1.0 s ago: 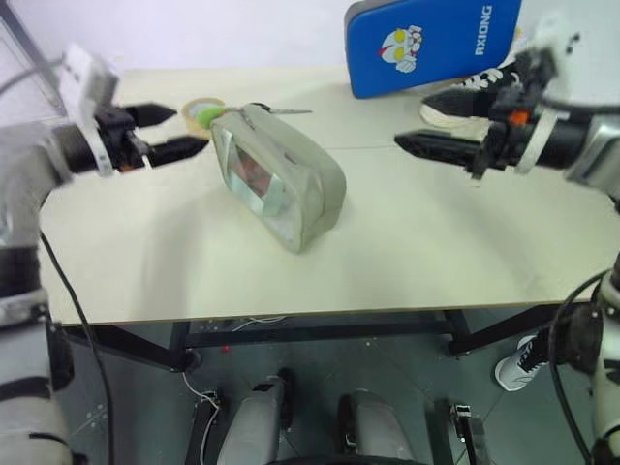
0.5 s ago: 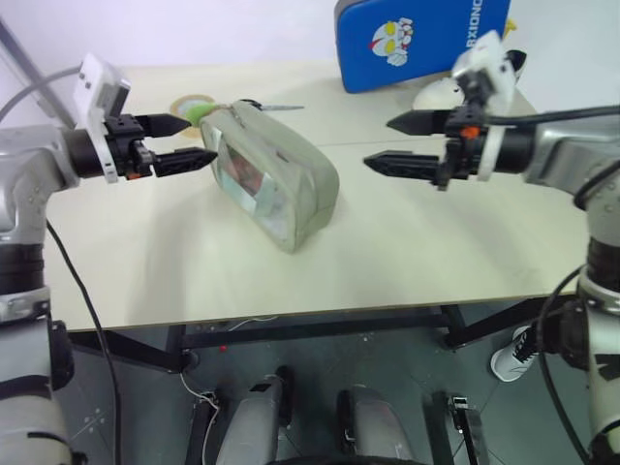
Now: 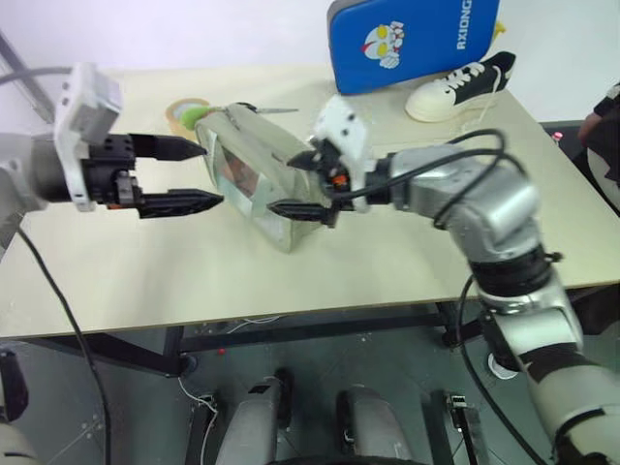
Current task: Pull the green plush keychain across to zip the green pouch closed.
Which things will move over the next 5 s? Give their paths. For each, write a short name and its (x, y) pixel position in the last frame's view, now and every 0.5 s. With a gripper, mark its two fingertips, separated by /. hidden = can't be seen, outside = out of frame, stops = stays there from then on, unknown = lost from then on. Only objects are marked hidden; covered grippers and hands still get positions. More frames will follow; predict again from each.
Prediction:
green pouch: (263, 176) (268, 172) (314, 175) (318, 173) (316, 169) (319, 177) (320, 183) stops
green plush keychain: (196, 116) (184, 126) (234, 139) (237, 140) (232, 137) (233, 155) (235, 167) (235, 174) (233, 170) (242, 160) (285, 146)
left gripper: (208, 152)/(225, 199) (199, 151)/(218, 199) (218, 148)/(237, 191) (216, 148)/(237, 188) (209, 148)/(232, 187) (198, 146)/(224, 185) (197, 152)/(222, 188) (208, 161)/(232, 194) (224, 171)/(244, 196) (238, 172)/(241, 177) (274, 158)/(278, 167)
right gripper: (286, 163)/(266, 205) (297, 184)/(292, 196) (372, 164)/(367, 192) (369, 136)/(360, 162) (336, 140)/(329, 156) (328, 145)/(322, 160) (365, 146)/(357, 174) (387, 161)/(378, 190) (384, 171)/(376, 181) stops

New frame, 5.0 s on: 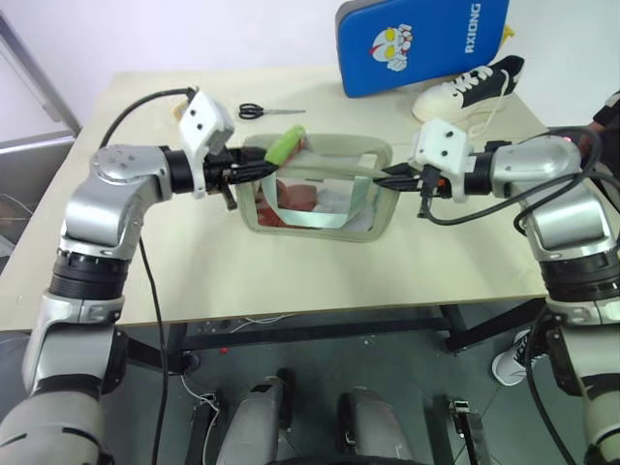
green pouch: (317, 186) (316, 186) (315, 184) (322, 188) (318, 192) (320, 192) (320, 192) (322, 192) (324, 192) stops
green plush keychain: (285, 146) (288, 152) (286, 155) (309, 195) (304, 202) (305, 203) (304, 201) (300, 204) (354, 204) (407, 203) (423, 217)
left gripper: (274, 158)/(278, 167) (228, 160)/(241, 188) (245, 181)/(248, 184) (251, 192)/(254, 196) (248, 193)/(251, 196) (250, 193)/(253, 197) (250, 193)/(253, 196) (252, 192)/(255, 195) (253, 193)/(257, 196) stops
right gripper: (381, 171)/(373, 181) (381, 170)/(372, 180) (380, 170)/(371, 180) (395, 137)/(386, 174) (352, 167)/(344, 203) (312, 188)/(299, 220) (319, 191)/(306, 221) (309, 201)/(305, 209) (363, 202)/(361, 209) (416, 202)/(417, 208) (420, 220)/(426, 227)

